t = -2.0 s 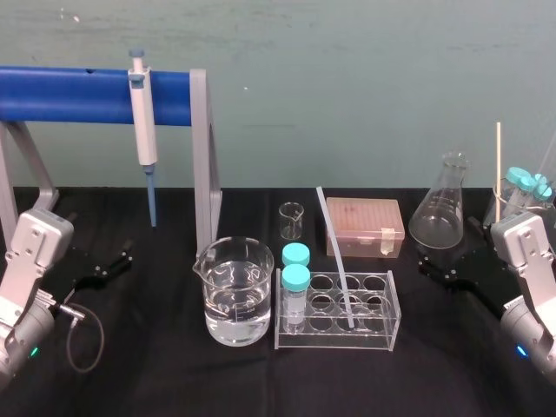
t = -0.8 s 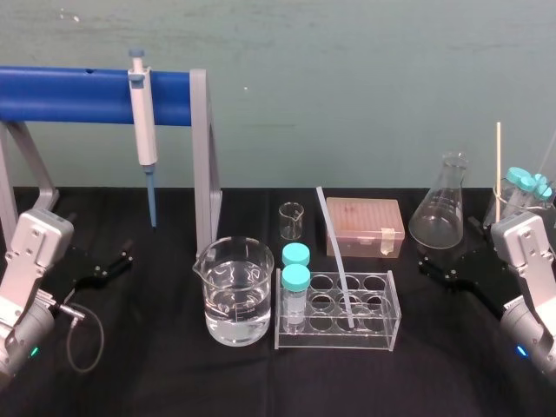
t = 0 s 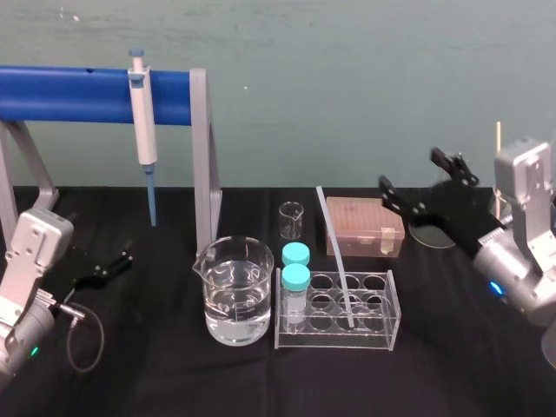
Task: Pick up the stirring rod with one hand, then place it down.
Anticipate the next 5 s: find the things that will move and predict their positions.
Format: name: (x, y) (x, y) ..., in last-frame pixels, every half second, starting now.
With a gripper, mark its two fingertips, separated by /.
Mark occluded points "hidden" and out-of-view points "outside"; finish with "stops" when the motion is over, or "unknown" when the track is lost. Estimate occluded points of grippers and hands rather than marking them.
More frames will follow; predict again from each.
white stirring rod: (337, 257) (337, 257) (337, 257) (337, 257) (337, 257) (337, 257) (338, 254) (339, 246) (349, 227) (384, 161) (400, 145)
robot's right gripper: (378, 178)/(427, 153) (324, 184)/(364, 166) (304, 225)/(341, 204) (301, 223)/(337, 204) (300, 224)/(336, 205) (304, 222)/(332, 207) (314, 217)/(325, 211) (321, 208)/(324, 207) (334, 192)/(337, 190) (380, 110)/(384, 108) (395, 103)/(400, 101)

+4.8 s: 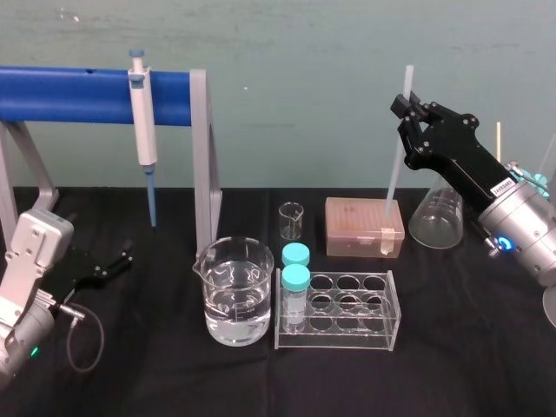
white stirring rod: (400, 142) (400, 150) (399, 154) (398, 157) (397, 158) (396, 159) (385, 173) (364, 208) (354, 222) (346, 235) (344, 249)
robot's right gripper: (394, 99)/(398, 97) (393, 108)/(397, 106) (390, 111)/(394, 109) (391, 114)/(395, 112) (390, 115)/(395, 113) (389, 116)/(393, 114) (378, 130)/(381, 128) (355, 169)/(358, 166) (342, 176)/(345, 173) (335, 198)/(338, 196) (332, 212)/(335, 210)

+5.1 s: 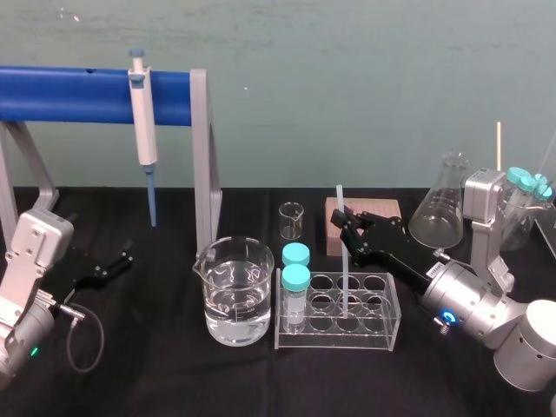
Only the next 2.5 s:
robot's right gripper: (332, 214)/(335, 212) (328, 213)/(336, 208) (318, 216)/(342, 201) (328, 204)/(365, 184) (424, 216)/(474, 205) (427, 226)/(476, 215)

